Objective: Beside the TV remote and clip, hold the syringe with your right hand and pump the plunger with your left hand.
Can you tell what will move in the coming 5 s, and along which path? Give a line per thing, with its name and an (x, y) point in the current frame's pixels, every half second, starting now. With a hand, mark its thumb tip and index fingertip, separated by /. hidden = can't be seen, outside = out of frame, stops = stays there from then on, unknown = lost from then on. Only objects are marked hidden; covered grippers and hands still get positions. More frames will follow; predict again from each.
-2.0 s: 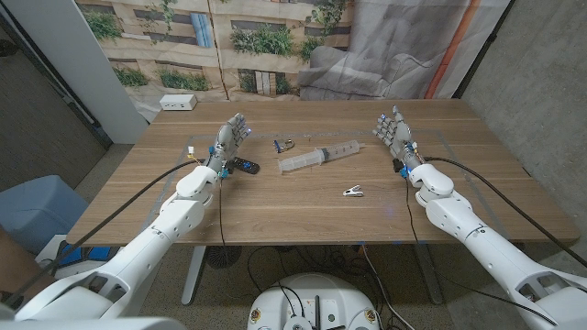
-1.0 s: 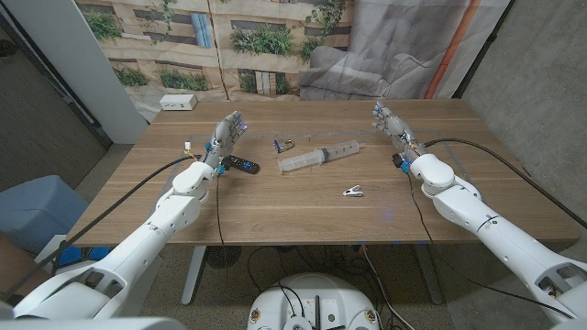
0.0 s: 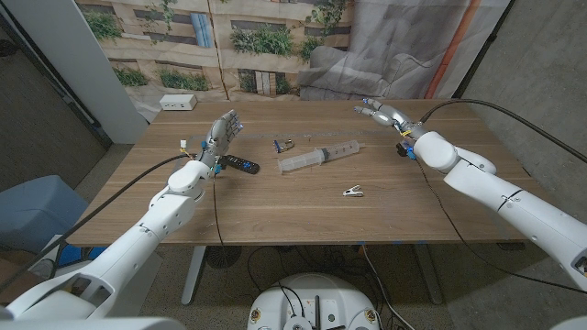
left robot hand: (230, 116)/(233, 111) (230, 117)/(233, 112) (231, 118)/(233, 113) (231, 120)/(234, 114) (232, 121)/(235, 115) (232, 123)/(235, 117) (232, 125)/(235, 119) (233, 127)/(236, 121) (233, 129)/(237, 123) stops
right robot hand: (355, 109)/(363, 100) (347, 118)/(352, 101) (342, 126)/(343, 104) (338, 133)/(336, 109) (337, 139)/(329, 115) (337, 145)/(328, 122) (338, 151)/(328, 128) (340, 156)/(328, 136) (342, 160)/(328, 142) stops

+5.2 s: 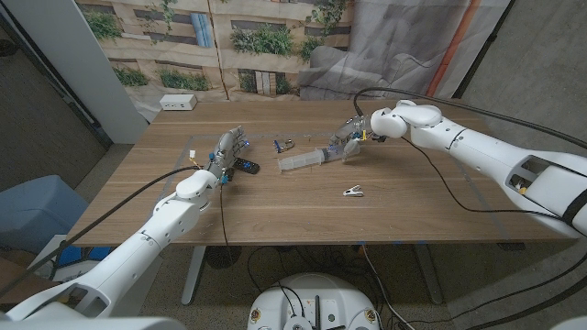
large clear plastic syringe: (320, 156) (321, 156) (321, 157) (321, 157) (321, 153) (320, 143) (320, 130) (319, 117) (326, 111) (331, 107) (332, 110)
left robot hand: (237, 132)/(240, 126) (237, 133)/(242, 127) (238, 134)/(243, 128) (238, 134)/(243, 128) (237, 132)/(242, 127) (234, 129)/(240, 124) (231, 121)/(236, 116) (228, 113)/(233, 107) (228, 102)/(233, 97) (229, 87)/(235, 82) (235, 74)/(240, 69)
right robot hand: (344, 162)/(331, 145) (345, 161)/(333, 144) (346, 161)/(335, 144) (347, 160)/(336, 144) (347, 158)/(337, 141) (347, 151)/(339, 135) (346, 144)/(339, 127) (345, 137)/(340, 119) (350, 134)/(345, 117) (352, 134)/(348, 116) (352, 139)/(348, 121)

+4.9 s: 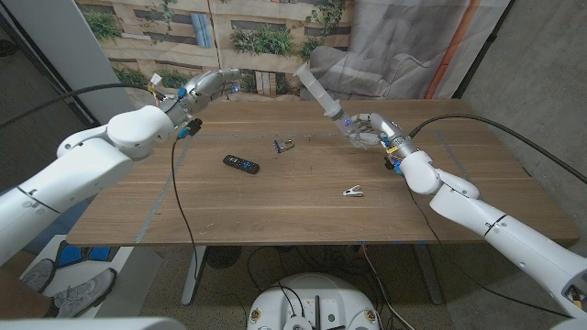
large clear plastic syringe: (332, 108) (330, 115) (329, 119) (326, 121) (325, 121) (325, 120) (325, 118) (326, 117) (327, 117) stops
left robot hand: (234, 76)/(239, 71) (238, 66)/(245, 60) (247, 60)/(250, 53) (260, 59)/(260, 48) (271, 63)/(272, 50) (280, 71)/(281, 56) (289, 78)/(291, 63) (296, 83)/(296, 67) (302, 88)/(298, 72) (305, 88)/(302, 72) (307, 90)/(307, 76)
right robot hand: (352, 138)/(349, 120) (350, 144)/(348, 127) (349, 148)/(345, 131) (347, 150)/(343, 133) (345, 151)/(342, 133) (345, 149)/(343, 132) (346, 147)/(343, 130) (346, 146)/(343, 129) (346, 146)/(343, 128) (347, 143)/(345, 126) (348, 140)/(344, 123)

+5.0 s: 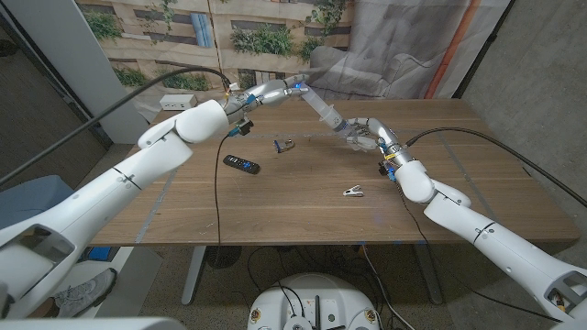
left robot hand: (307, 90)/(307, 76) (312, 92)/(314, 79) (315, 93)/(318, 81) (319, 95)/(322, 84) (322, 98)/(325, 87) (323, 99)/(326, 88) (324, 100)/(327, 89) (325, 102)/(329, 91) stops
right robot hand: (348, 140)/(344, 123) (346, 138)/(343, 121) (343, 137)/(340, 120) (341, 136)/(339, 119) (338, 135)/(336, 117) (334, 133)/(333, 116) (332, 133)/(332, 114) (333, 132)/(333, 113) stops

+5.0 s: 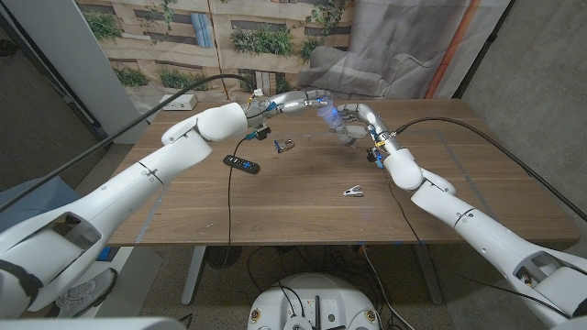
large clear plastic syringe: (336, 122) (335, 122) (335, 122) (336, 122) (338, 122) (343, 124) (347, 125) (349, 128) (352, 132) (354, 137) (356, 143)
left robot hand: (327, 104)/(330, 93) (325, 97)/(328, 87) (319, 91)/(321, 80) (306, 85)/(306, 74) (289, 78)/(288, 69) (274, 77)/(271, 70) (261, 79)/(258, 74) (248, 86)/(248, 80) (238, 94)/(238, 88) (231, 103)/(231, 96) (226, 111)/(226, 105)
right robot hand: (336, 129)/(335, 109) (335, 130)/(334, 110) (335, 130)/(334, 110) (336, 130)/(335, 110) (339, 130)/(337, 110) (345, 130)/(341, 111) (349, 131)/(343, 112) (352, 134)/(344, 115) (354, 138)/(346, 120) (356, 143)/(348, 127) (356, 150)/(349, 133)

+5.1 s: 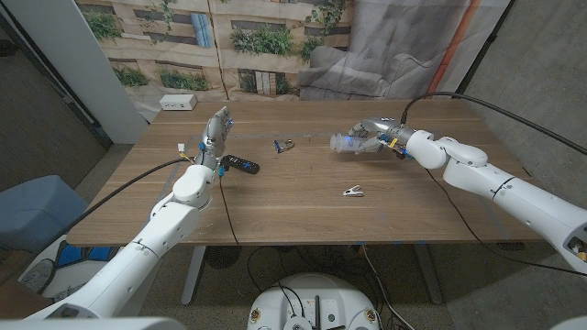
right robot hand: (356, 151)/(349, 134) (356, 154)/(348, 137) (357, 156)/(347, 139) (356, 157)/(346, 140) (356, 158)/(345, 140) (355, 158)/(343, 139) (353, 157)/(342, 137) (349, 151)/(342, 132) (344, 139)/(346, 121) (349, 126)/(354, 114) (351, 117)/(360, 109)

